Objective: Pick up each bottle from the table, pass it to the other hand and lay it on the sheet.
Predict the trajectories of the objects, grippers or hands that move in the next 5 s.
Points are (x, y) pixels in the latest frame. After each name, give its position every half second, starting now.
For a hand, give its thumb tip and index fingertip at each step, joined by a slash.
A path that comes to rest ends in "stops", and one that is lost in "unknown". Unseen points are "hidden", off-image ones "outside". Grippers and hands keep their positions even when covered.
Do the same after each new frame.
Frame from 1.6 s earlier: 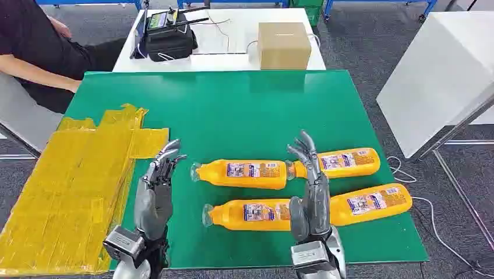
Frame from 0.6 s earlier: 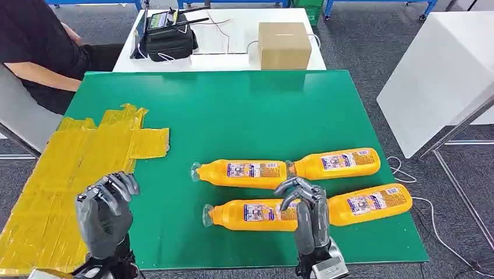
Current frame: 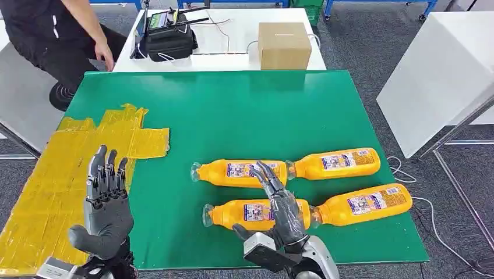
orange detergent bottle: (259, 214) (259, 214) (259, 214) (259, 214) (259, 213) (259, 213) (259, 212) (252, 209) (229, 196) (228, 193) (209, 187)
left robot hand: (72, 231)/(103, 146) (66, 231)/(96, 149) (60, 230)/(89, 151) (56, 227)/(86, 152) (55, 225)/(86, 152) (54, 224)/(85, 151) (54, 221)/(86, 149) (67, 215)/(94, 151) (117, 202)/(124, 162) (147, 203)/(131, 162) (155, 211)/(138, 169)
right robot hand: (235, 227)/(252, 170) (246, 234)/(256, 180) (256, 241)/(261, 191) (260, 243)/(264, 195) (264, 240)/(265, 196) (267, 238)/(266, 196) (270, 231)/(266, 196) (264, 228)/(262, 193) (243, 220)/(249, 181) (241, 218)/(249, 179) (227, 214)/(230, 174)
human hand on the left: (100, 60)/(110, 70) (112, 51)/(117, 60) (125, 42)/(123, 51) outside outside (225, 12)/(222, 18) (234, 49)/(227, 57) stops
human hand on the right: outside outside (154, 2)/(157, 4) outside outside outside outside (243, 16)/(246, 23) (233, 46)/(237, 55) stops

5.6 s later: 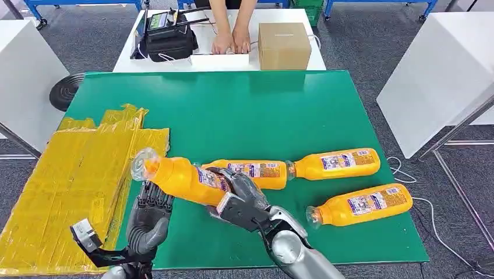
orange detergent bottle: (185, 180) (167, 196) (151, 208) (151, 209) (142, 199) (132, 187) (127, 179) (129, 178) (124, 171) stops
left robot hand: (166, 220)/(145, 177) (163, 219)/(145, 172) (164, 222)/(151, 165) (163, 222)/(147, 182) (154, 213)/(136, 176) (143, 202)/(123, 165) (148, 196)/(135, 159) (149, 193)/(144, 156) (155, 186)/(141, 149) (165, 174)/(150, 146) (170, 172)/(163, 139)
right robot hand: (210, 210)/(208, 169) (198, 221)/(191, 180) (185, 229)/(174, 187) (185, 230)/(176, 189) (214, 220)/(212, 173) (252, 209)/(257, 154) (249, 203)/(257, 154) (254, 193)/(255, 153) (253, 191)/(257, 157) (256, 190)/(261, 159) (260, 188)/(264, 158)
human hand on the left: (233, 47)/(225, 55) (222, 30)/(214, 41) (208, 14)/(203, 23) (215, 4)/(211, 11) outside outside outside outside outside outside outside

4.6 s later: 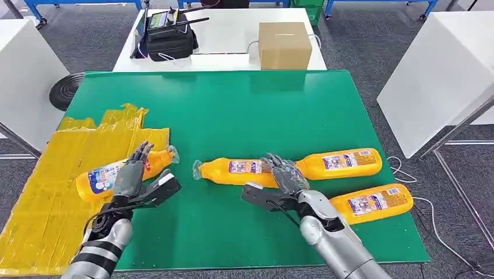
orange detergent bottle: (242, 173) (244, 170) (235, 175) (228, 162) (217, 151) (196, 153) (168, 172) (145, 193) (140, 202) (141, 207) (146, 204)
left robot hand: (168, 172)/(152, 145) (171, 173)/(165, 138) (171, 167)/(166, 129) (142, 178)/(150, 145) (122, 189)/(135, 158) (134, 197)/(131, 163) (150, 199)/(136, 162) (152, 206)/(139, 163) (150, 214)/(142, 173) (154, 219)/(145, 187) (161, 218)/(149, 185)
right robot hand: (257, 190)/(262, 159) (261, 188)/(265, 158) (253, 189)/(255, 161) (248, 184)/(251, 154) (241, 182)/(243, 148) (226, 191)/(227, 145) (206, 209)/(203, 163) (187, 229)/(180, 183) (182, 237)/(172, 192) (183, 241)/(171, 197) (183, 242)/(171, 197)

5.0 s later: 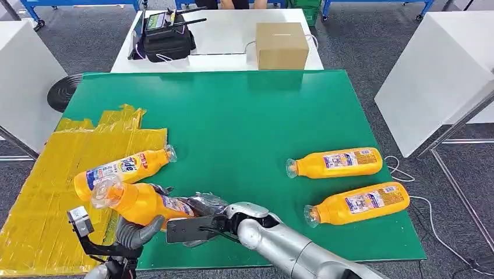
orange detergent bottle: (125, 173) (125, 173) (125, 173) (125, 172) (127, 168) (129, 166) (128, 166) (127, 166) (123, 161) (114, 150) (121, 95)
orange detergent bottle: (146, 204) (113, 191) (114, 196) (120, 202) (136, 205) (138, 202) (135, 201) (141, 193) (146, 186) (136, 170) (112, 128)
left robot hand: (161, 218)/(149, 185) (137, 197)/(108, 172) (136, 208)/(118, 176) (139, 220)/(132, 182) (151, 225)/(157, 183) (156, 220)/(161, 173) (156, 216)/(144, 172) (144, 205)/(123, 166) (119, 202)/(108, 165) (76, 207)/(90, 163) (68, 216)/(90, 159)
right robot hand: (183, 242)/(171, 197) (218, 234)/(215, 185) (243, 224)/(238, 180) (263, 215)/(255, 175) (263, 211)/(255, 171) (275, 218)/(269, 173) (302, 239)/(305, 183) (328, 256)/(337, 195) (349, 264)/(356, 204) (376, 274)/(381, 213) (423, 266)/(438, 204)
human hand on the left: outside outside outside outside outside (93, 26)/(88, 36) (75, 70)/(71, 83) (84, 109)/(84, 120) (116, 127)/(118, 142) (139, 150)/(137, 173) (108, 112)/(104, 137)
human hand on the right: outside outside outside (242, 5)/(245, 9) outside (167, 1)/(171, 4) (154, 2)/(158, 5) outside (86, 7)/(91, 15) (87, 12)/(93, 19) (106, 51)/(120, 51)

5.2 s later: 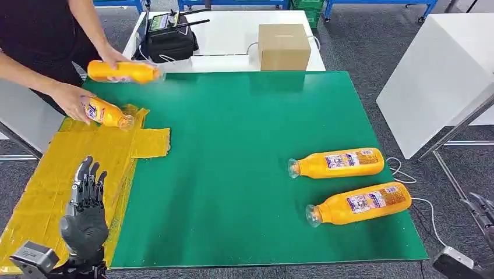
orange detergent bottle: (124, 72) (140, 60) (146, 56) stops
orange detergent bottle: (102, 112) (112, 73) (116, 58) stops
orange detergent bottle: (360, 204) (360, 204) (360, 204) (360, 204) (359, 204) (357, 203) (355, 203) (346, 202) (321, 195) (300, 156) (261, 146)
left robot hand: (66, 220)/(90, 157) (65, 214)/(92, 151) (63, 210)/(92, 147) (61, 208)/(92, 146) (61, 207)/(92, 145) (61, 204)/(92, 143) (60, 202)/(93, 142) (61, 199)/(92, 142) (75, 202)/(96, 152) (116, 207)/(112, 158) (148, 204)/(130, 151)
right robot hand: (442, 264)/(462, 200) (421, 236)/(436, 184) (401, 220)/(409, 174) (390, 216)/(395, 173) (385, 216)/(389, 176) (381, 216)/(382, 178) (377, 217)/(375, 181) (369, 218)/(366, 183) (340, 217)/(337, 181) (303, 185)/(315, 148) (270, 180)/(278, 143)
human hand on the left: (95, 96)/(90, 122) (109, 74)/(112, 91) (108, 63)/(110, 80) (87, 63)/(92, 78) (78, 70)/(86, 80) (83, 79)/(89, 88) (88, 88)/(92, 96) (90, 91)/(94, 98) (88, 72)/(98, 77) (71, 16)/(95, 10) (68, 10)/(89, 4)
human hand on the right: (113, 66)/(131, 64) (124, 59)/(137, 62) (128, 55)/(138, 64) (121, 41)/(133, 36) (113, 34)/(126, 25) (107, 41)/(119, 37) (101, 47)/(112, 50) (100, 49)/(110, 54) (94, 41)/(105, 47) (83, 18)/(98, 24) (82, 10)/(93, 14)

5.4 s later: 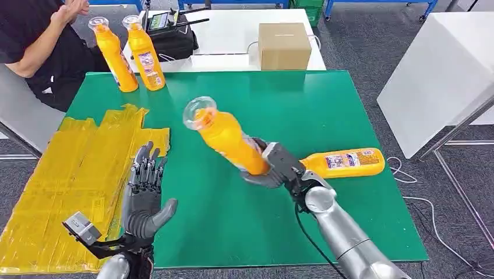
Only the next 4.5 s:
orange detergent bottle: (229, 139) (184, 169) (163, 185) (157, 190) (155, 189) (153, 189) (151, 188) (149, 187) (139, 185) (129, 186)
left robot hand: (174, 201)/(144, 146) (167, 196)/(135, 145) (170, 206)/(144, 148) (169, 210)/(146, 149) (166, 211)/(144, 151) (165, 209)/(144, 155) (164, 207)/(143, 159) (164, 206)/(143, 161) (154, 200)/(133, 160) (144, 195)/(125, 162)
right robot hand: (242, 175)/(249, 139) (213, 198)/(213, 159) (200, 210)/(196, 169) (197, 216)/(192, 173) (194, 218)/(189, 177) (191, 220)/(187, 178) (188, 221)/(185, 179) (186, 222)/(183, 180) (216, 218)/(212, 172) (266, 209)/(259, 164)
human hand on the left: (65, 6)/(83, 0) (65, 7)/(83, 0) (69, 4)/(86, 0) (68, 3)/(87, 0) (66, 10)/(83, 7) (74, 43)/(86, 44) (83, 75)/(90, 82) (86, 88)/(91, 96) stops
human hand on the right: (80, 5)/(89, 6) (83, 3)/(91, 4) (83, 4)/(91, 6) (84, 2)/(94, 3) (81, 4)/(89, 5) (85, 14)/(93, 19) (89, 24)/(96, 33) (73, 35)/(75, 46) (58, 39)/(56, 53) (56, 42)/(52, 55)

